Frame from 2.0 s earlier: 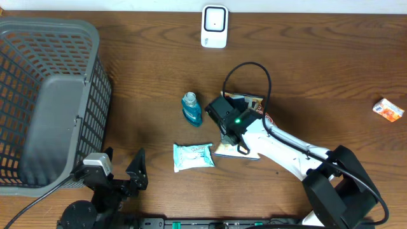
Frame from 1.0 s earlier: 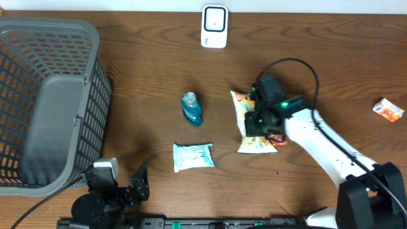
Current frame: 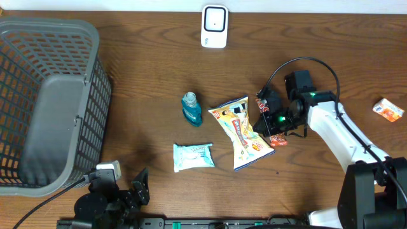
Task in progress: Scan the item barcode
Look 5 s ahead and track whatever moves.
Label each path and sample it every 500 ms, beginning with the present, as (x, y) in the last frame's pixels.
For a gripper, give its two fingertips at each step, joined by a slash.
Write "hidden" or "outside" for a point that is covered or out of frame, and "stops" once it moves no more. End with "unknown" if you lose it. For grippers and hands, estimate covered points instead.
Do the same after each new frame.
yellow snack bag: (242, 132) (242, 132) (239, 134) (249, 137) (253, 136) (254, 137) (256, 138) (256, 137) (259, 137) (254, 136) (232, 149)
red Top chocolate bar: (271, 122) (271, 122) (271, 122) (271, 122) (275, 122) (275, 122) (275, 122) (275, 122) (277, 120) (280, 119) hidden
robot's right gripper: (254, 129)/(254, 129) (238, 122)/(238, 122) (234, 129)/(234, 129) (249, 128)/(249, 128) (256, 123)/(256, 123) (256, 153)/(256, 153) (247, 132)/(259, 132) (225, 137)/(254, 129) (251, 145)/(265, 141) (258, 145)/(258, 145) (231, 144)/(231, 144)

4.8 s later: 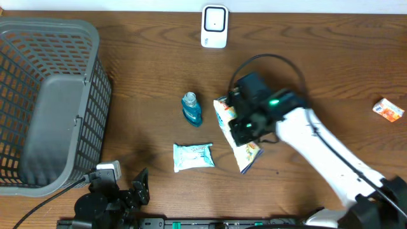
yellow snack bag: (239, 132) (222, 174) (219, 182) (220, 181) (218, 181) (219, 183) (213, 181) (204, 180) (199, 168) (221, 144) (247, 128)
robot's right gripper: (235, 137)/(235, 137) (225, 159)/(225, 159) (222, 162)/(223, 155) (207, 184)/(228, 163) (203, 199)/(226, 177) (212, 192)/(225, 182) (216, 182)/(216, 182) (198, 184)/(199, 184) (187, 175)/(187, 176) (207, 147)/(207, 147) (253, 124)/(253, 124)

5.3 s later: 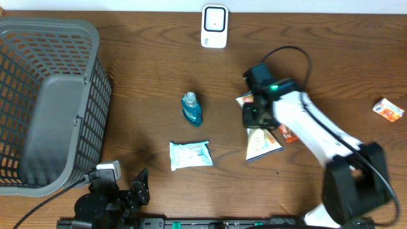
yellow snack bag: (259, 126) (251, 116) (257, 108) (261, 117) (260, 115) (250, 106) (238, 97) (226, 82) (217, 57) (207, 32) (213, 26)
robot's right gripper: (254, 123)/(254, 123) (238, 119)/(238, 119) (255, 108)/(256, 110) (253, 119)/(253, 120) (250, 108)/(250, 111) (251, 108)/(251, 109) (252, 92)/(252, 92) (216, 73)/(216, 73) (202, 35)/(202, 34) (198, 21)/(199, 21) (198, 20)/(199, 20)

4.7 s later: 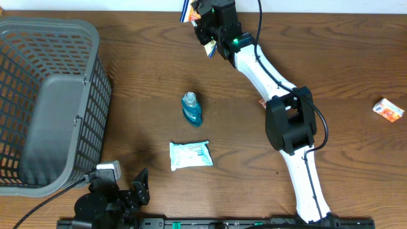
yellow snack bag: (203, 22) (219, 28) (285, 46) (342, 82) (368, 94) (389, 104) stops
robot's right gripper: (198, 19)/(198, 18) (206, 25)/(207, 25) (298, 21)/(299, 21) (342, 79)/(343, 79) (385, 101)/(385, 101) (391, 73)/outside (331, 35)/(358, 51) (264, 80)/(297, 82) (252, 114)/(282, 114) (262, 119)/(282, 119) (279, 119)/(279, 119)

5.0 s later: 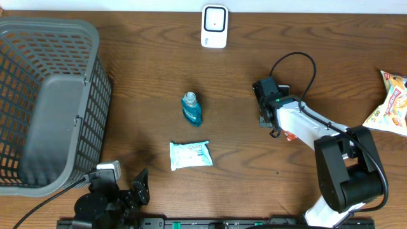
red Top chocolate bar: (280, 118) (245, 127) (245, 127) (244, 127) (248, 129) (245, 129) (237, 122) (235, 119) (239, 117) (243, 94) (226, 53)
robot's right gripper: (279, 119)/(279, 119) (247, 122)/(247, 122) (238, 126)/(251, 123) (229, 135)/(246, 122) (246, 126)/(246, 126) (243, 128)/(243, 128) (233, 119)/(233, 119) (233, 118)/(233, 118) (235, 121)/(235, 121) (239, 90)/(239, 90) (224, 50)/(224, 50)

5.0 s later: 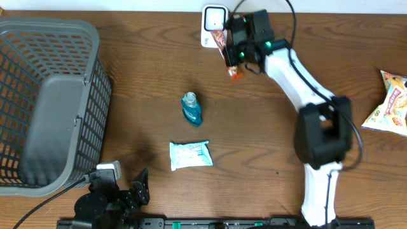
red Top chocolate bar: (226, 53) (230, 48) (238, 54) (242, 59) (245, 63) (297, 72) (376, 86) (368, 90) stops
robot's right gripper: (224, 50)/(224, 50) (227, 26)/(227, 26) (222, 35)/(228, 33) (225, 53)/(248, 50) (245, 67)/(245, 67) (311, 70)/(311, 70) (378, 89)/(382, 91) (363, 53)/(391, 73) (256, 48)/(285, 61) (190, 94)/(215, 75) (175, 112)/(196, 90)

